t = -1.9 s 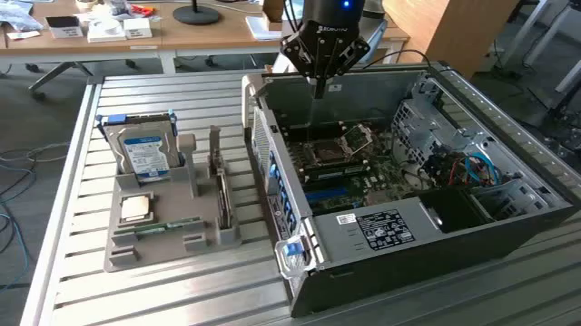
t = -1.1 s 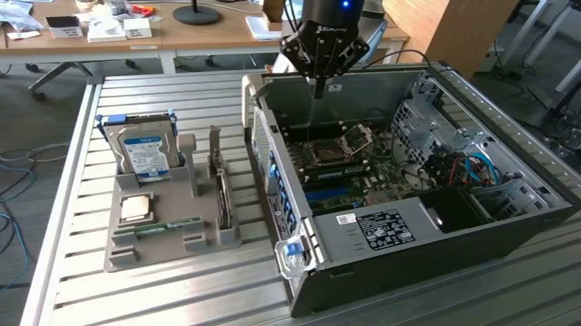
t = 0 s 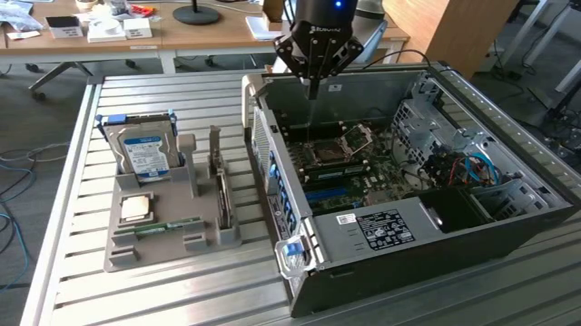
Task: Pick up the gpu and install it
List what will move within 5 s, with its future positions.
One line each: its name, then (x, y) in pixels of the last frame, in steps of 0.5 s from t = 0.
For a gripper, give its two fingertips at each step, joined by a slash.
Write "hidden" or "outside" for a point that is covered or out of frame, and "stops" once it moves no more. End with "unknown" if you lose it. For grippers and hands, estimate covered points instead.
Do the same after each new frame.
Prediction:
gripper: (310, 96)/(309, 96) (307, 96)/(306, 96) (303, 97)/(303, 97) (300, 97)/(300, 97) (297, 97)/(297, 97) (294, 98)/(293, 98) (291, 98)/(290, 98) (288, 98)/(288, 98) (285, 99)/(285, 99) (283, 99)/(282, 99) (280, 99)/(279, 99)

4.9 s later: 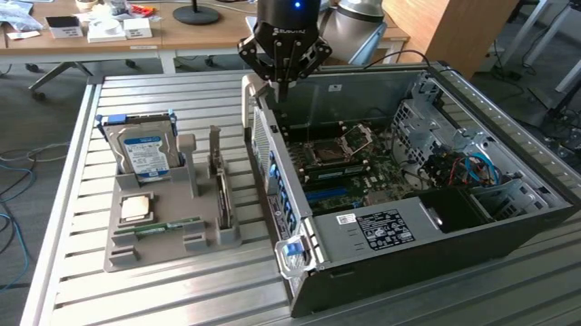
gripper: (280, 99)/(280, 99) (277, 100)/(277, 100) (272, 100)/(272, 100) (266, 101)/(266, 101) (260, 102)/(259, 102) (254, 102)/(254, 102) (249, 103)/(249, 103) (245, 103)/(244, 104) (240, 104)/(239, 104) (235, 105)/(234, 105) (229, 105)/(229, 105)

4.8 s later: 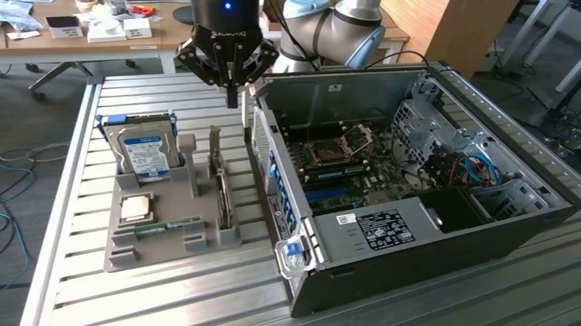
gripper: (232, 105)/(231, 105) (225, 106)/(225, 106) (219, 107)/(219, 107) (217, 107)/(217, 107) stops

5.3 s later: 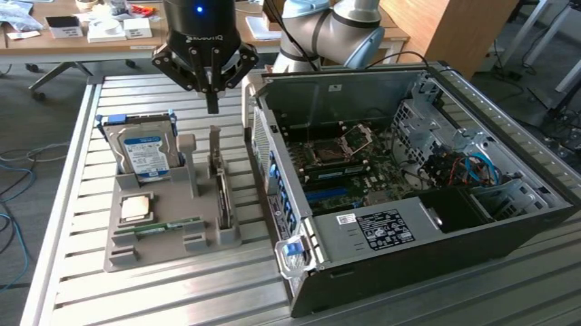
gripper: (214, 111)/(214, 111) (214, 114)/(214, 114) (215, 117)/(215, 117) (215, 120)/(215, 120) (215, 122)/(215, 122) (215, 122)/(215, 122) (216, 123)/(215, 123) (216, 127)/(215, 127) (216, 128)/(215, 128) (216, 131)/(216, 131) (217, 134)/(217, 134)

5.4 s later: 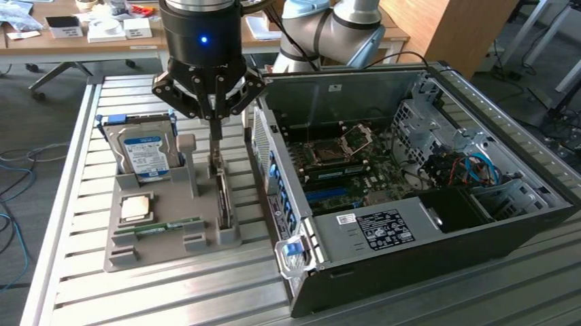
gripper: (217, 136)/(217, 136) (217, 136)/(217, 136) (216, 137)/(215, 137) (215, 137)/(215, 137) (215, 137)/(215, 137) (215, 137)/(215, 137) (215, 137)/(215, 137) (218, 137)/(212, 137) (225, 136)/(205, 137) stops

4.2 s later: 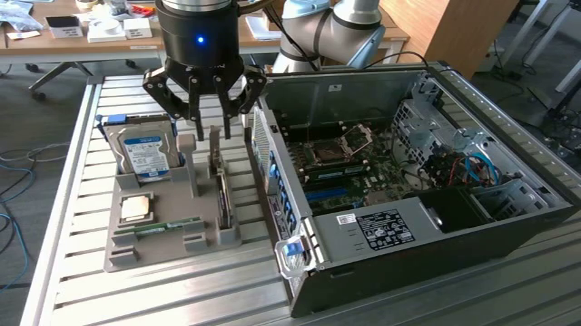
gripper: (227, 135)/(203, 137) (227, 137)/(203, 139) (227, 141)/(204, 143) (227, 145)/(204, 147) (227, 145)/(204, 147) (228, 145)/(205, 147) (228, 147)/(205, 149) (228, 150)/(205, 152) (228, 154)/(206, 156) stops

